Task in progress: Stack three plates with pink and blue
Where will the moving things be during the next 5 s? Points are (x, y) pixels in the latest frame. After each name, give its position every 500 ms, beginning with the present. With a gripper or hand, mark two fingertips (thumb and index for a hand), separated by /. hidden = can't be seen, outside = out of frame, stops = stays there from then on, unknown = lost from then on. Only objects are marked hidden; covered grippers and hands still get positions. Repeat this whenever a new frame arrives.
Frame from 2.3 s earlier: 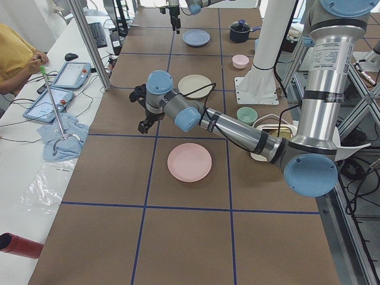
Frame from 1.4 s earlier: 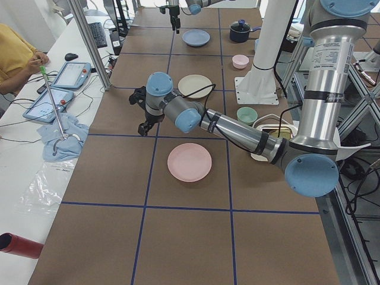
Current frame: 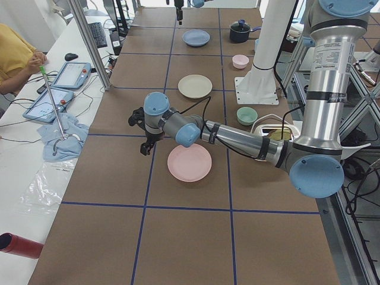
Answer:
pink plate: (189, 162) (189, 162) (189, 159) (188, 155) (185, 126) (183, 93) (193, 73) (194, 77) (195, 84) stops
left gripper: (144, 155)/(147, 153) (149, 168)/(152, 166) (157, 174)/(160, 172) (167, 175)/(170, 173) (169, 143)/(171, 141) (169, 106)/(171, 104) (180, 82)/(182, 81) stops
right gripper: (179, 23)/(180, 25) (178, 23)/(180, 25) (178, 23)/(180, 25) (178, 23)/(180, 25) (178, 23)/(180, 25) (178, 24)/(180, 26) (179, 24)/(180, 26) (179, 24)/(180, 26) (179, 25)/(181, 27) (184, 27)/(185, 29) (189, 30)/(191, 31)
hand on the left: (40, 59)/(43, 62) (39, 59)/(42, 63) (39, 59)/(42, 63) (40, 59)/(43, 62) (40, 59)/(43, 62) (40, 59)/(43, 62) (39, 59)/(42, 62) (39, 59)/(42, 62) (39, 58)/(42, 61) (37, 54)/(40, 58) (33, 49)/(36, 53)

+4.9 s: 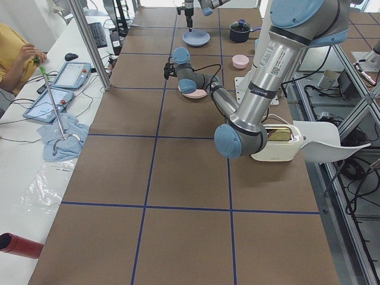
blue plate: (196, 38) (193, 38) (190, 38) (191, 47) (194, 60) (196, 73) (196, 78) (195, 81) (195, 84) stops
left gripper: (179, 84)/(182, 82) (180, 85)/(182, 82) (180, 85)/(182, 83) (179, 90)/(182, 88) (179, 96)/(181, 95) (178, 103)/(181, 101) (175, 110)/(177, 109) (170, 119)/(173, 117) (165, 127)/(168, 125) (150, 152)/(153, 150) (134, 179)/(137, 177)
right gripper: (189, 30)/(191, 31) (189, 29)/(190, 31) (189, 29)/(190, 31) (191, 38)/(191, 40) (193, 51)/(194, 52) (195, 63)/(197, 65) (191, 60)/(192, 61) (185, 51)/(186, 53) (179, 43)/(180, 45) (180, 31)/(181, 32) (181, 18)/(182, 19)
hand on the left: (33, 49)/(36, 53) (34, 51)/(37, 56) (35, 54)/(38, 59) (28, 49)/(30, 53) (19, 41)/(17, 42) (9, 34)/(5, 32) (8, 31)/(5, 28) (9, 29)/(8, 27) (10, 28)/(11, 25) stops

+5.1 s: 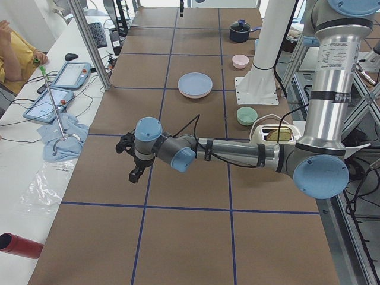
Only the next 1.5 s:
left gripper: (132, 182)/(135, 180) (128, 187)/(131, 185) (126, 190)/(129, 187) (125, 189)/(128, 187)
hand on the left: (11, 30)/(9, 23) (8, 29)/(6, 22) (11, 32)/(9, 28) (31, 51)/(33, 52)

